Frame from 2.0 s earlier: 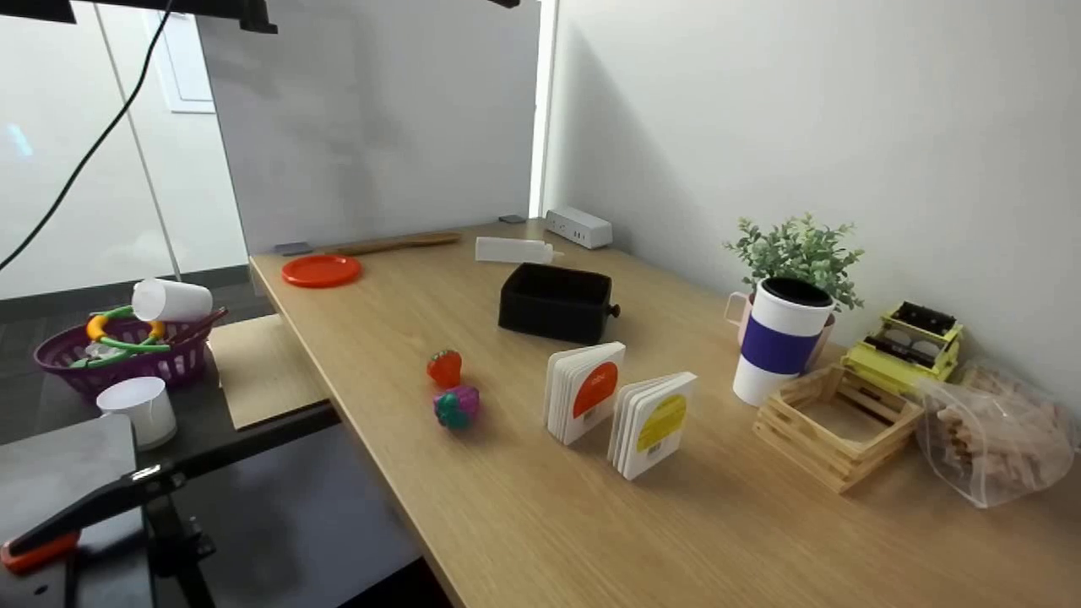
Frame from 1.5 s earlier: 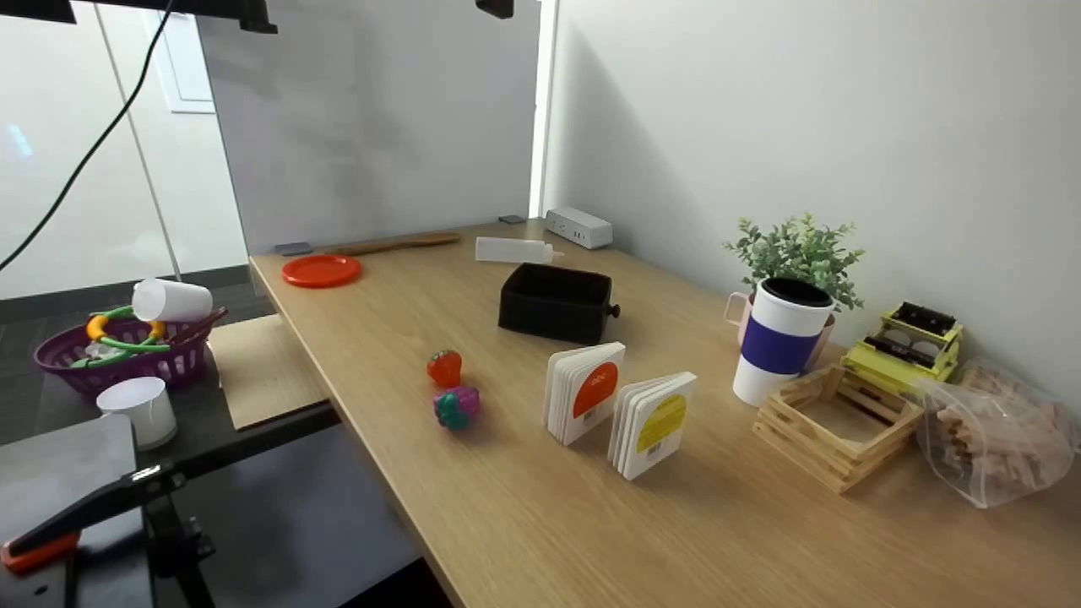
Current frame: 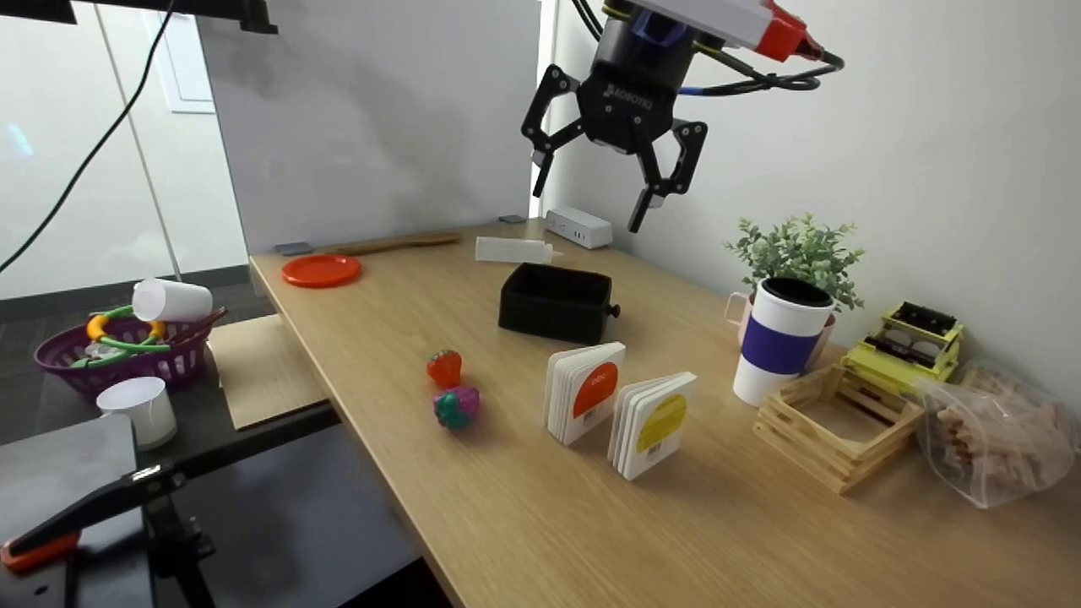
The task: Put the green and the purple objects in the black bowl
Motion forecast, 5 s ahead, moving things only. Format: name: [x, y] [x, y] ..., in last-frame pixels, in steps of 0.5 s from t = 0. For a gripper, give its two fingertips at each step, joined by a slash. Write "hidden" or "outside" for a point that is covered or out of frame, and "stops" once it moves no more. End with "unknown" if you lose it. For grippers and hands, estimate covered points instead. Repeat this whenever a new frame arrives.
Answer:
gripper: [630, 231]/[543, 201] [531, 293]/[455, 252] [462, 371]/[388, 328] [467, 372]/[394, 331] [483, 375]/[412, 340] [497, 398]/[430, 372] [497, 399]/[429, 372] [500, 394]/[433, 366] [499, 394]/[435, 362] [494, 403]/[436, 369] [517, 394]/[456, 369]

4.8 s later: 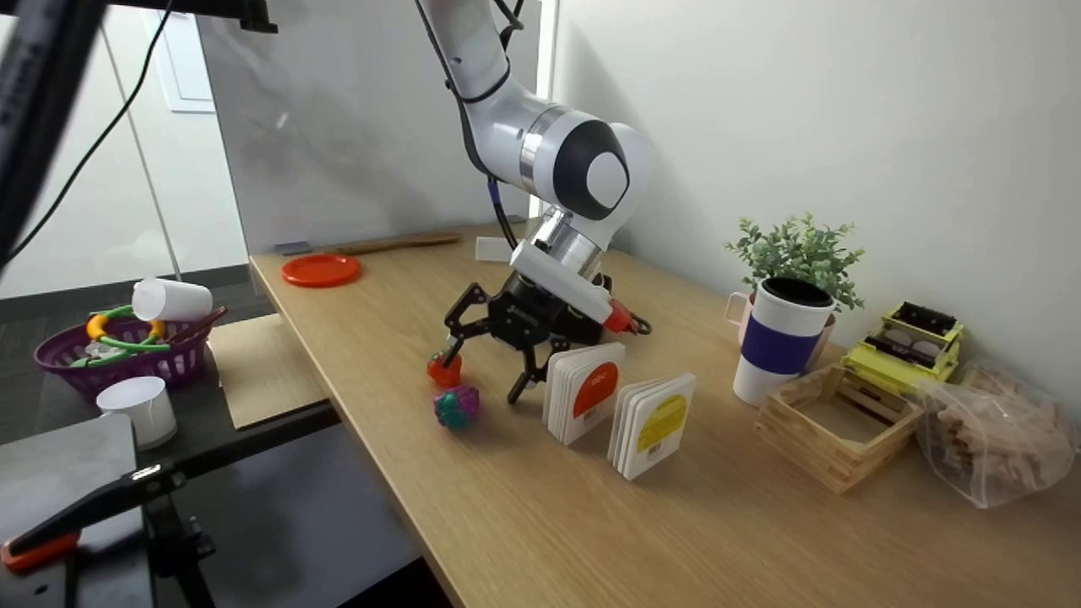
red toy strawberry: [444, 368] [442, 368] [439, 368] [439, 368] [439, 368] [439, 368] [439, 368] [441, 368] [449, 368] [460, 361] [462, 332]
gripper: [508, 401]/[448, 370] [521, 387]/[458, 368] [527, 383]/[462, 367] [525, 358]/[458, 346] [501, 356]/[433, 345] [484, 366]/[416, 355] [476, 362]/[412, 356] [475, 369]/[413, 366] [475, 369]/[435, 368] [473, 369]/[442, 369] [472, 358]/[440, 357]

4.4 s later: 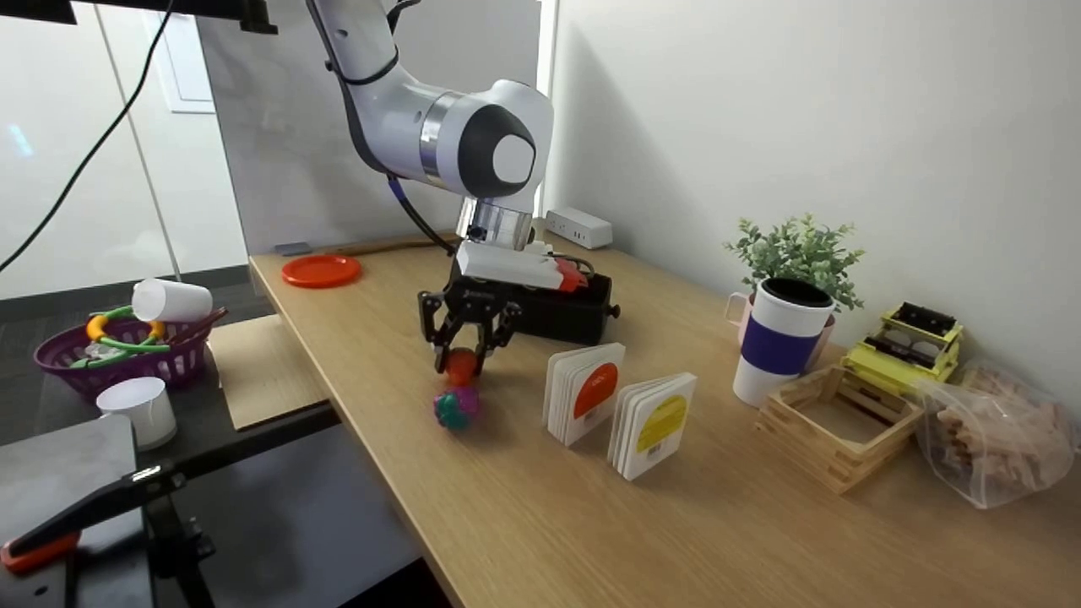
red toy strawberry: [459, 367] [461, 338] [463, 310] [465, 289] [481, 290] [524, 265] [547, 235] [555, 243] [563, 252] [561, 260] [549, 266]
gripper: [473, 369]/[442, 369] [471, 364]/[439, 363] [479, 322]/[445, 322] [483, 293]/[448, 295] [496, 300]/[463, 302] [542, 260]/[513, 267] [556, 229]/[535, 242] [558, 242]/[540, 256] [569, 243]/[550, 257] [572, 254]/[553, 266] [560, 261]/[538, 271]

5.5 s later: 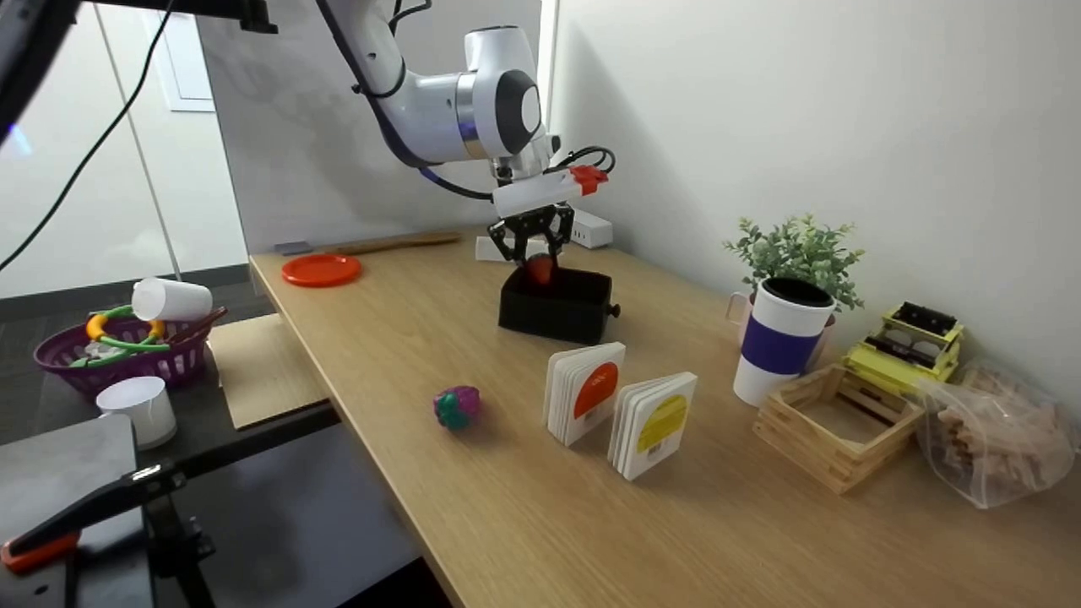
red toy strawberry: [539, 269] [545, 294] [533, 292] stops
gripper: [552, 266]/[527, 274] [556, 262]/[515, 275] [562, 245]/[516, 262] [571, 192]/[525, 214] [555, 220]/[500, 234] [543, 237]/[487, 248] [555, 237]/[498, 247] [533, 259]/[473, 267] [470, 310]/[402, 317] [437, 356]/[359, 372] [468, 352]/[392, 374]

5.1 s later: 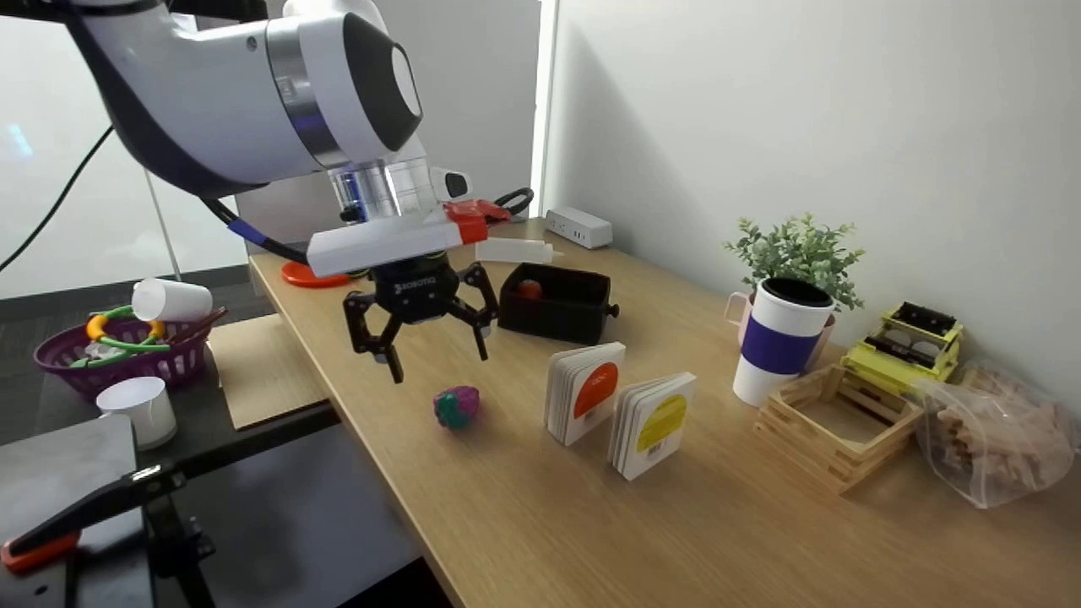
purple and green toy grapes: [456, 407] [450, 407] [443, 407] [439, 396] [445, 342] [464, 248] [473, 228] [483, 211] [506, 209] [530, 223] [539, 247]
gripper: [477, 353]/[401, 375] [490, 368]/[415, 385] [471, 396]/[397, 409] [454, 408]/[410, 416] [466, 347]/[427, 355] [485, 244]/[451, 258] [498, 217]/[465, 231] [498, 216]/[465, 229] [530, 212]/[499, 221] [546, 219]/[515, 223] [562, 241]/[533, 242]

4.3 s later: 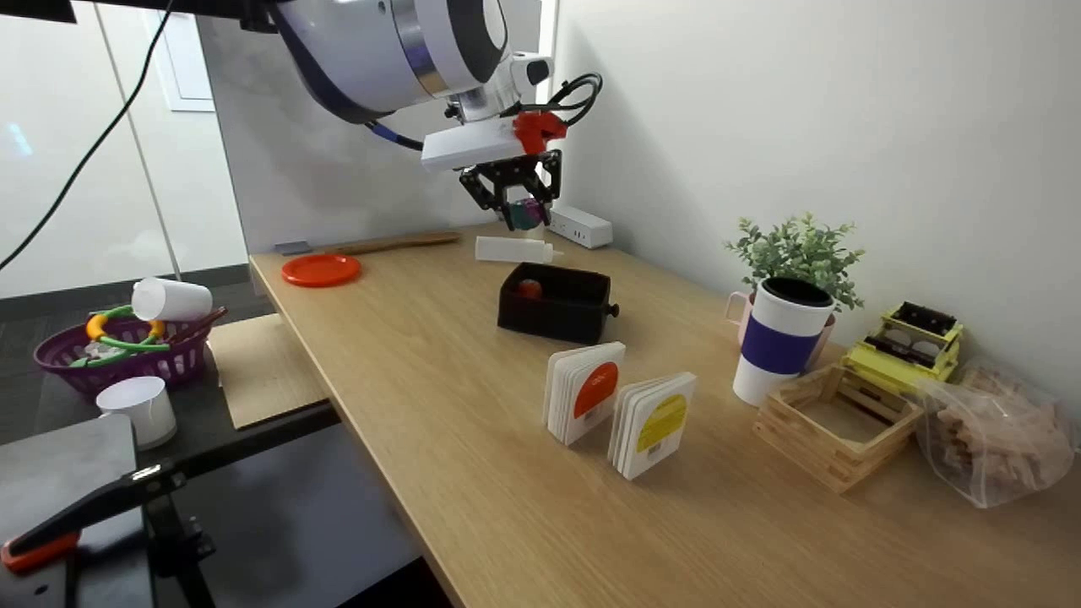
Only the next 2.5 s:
purple and green toy grapes: [527, 215] [536, 239] [545, 264] [542, 286] [542, 297] [542, 298]
gripper: [544, 220]/[513, 225] [555, 229]/[526, 232] [569, 267]/[540, 266] [555, 305]/[527, 302] [556, 308]/[526, 303] [562, 276]/[512, 271]

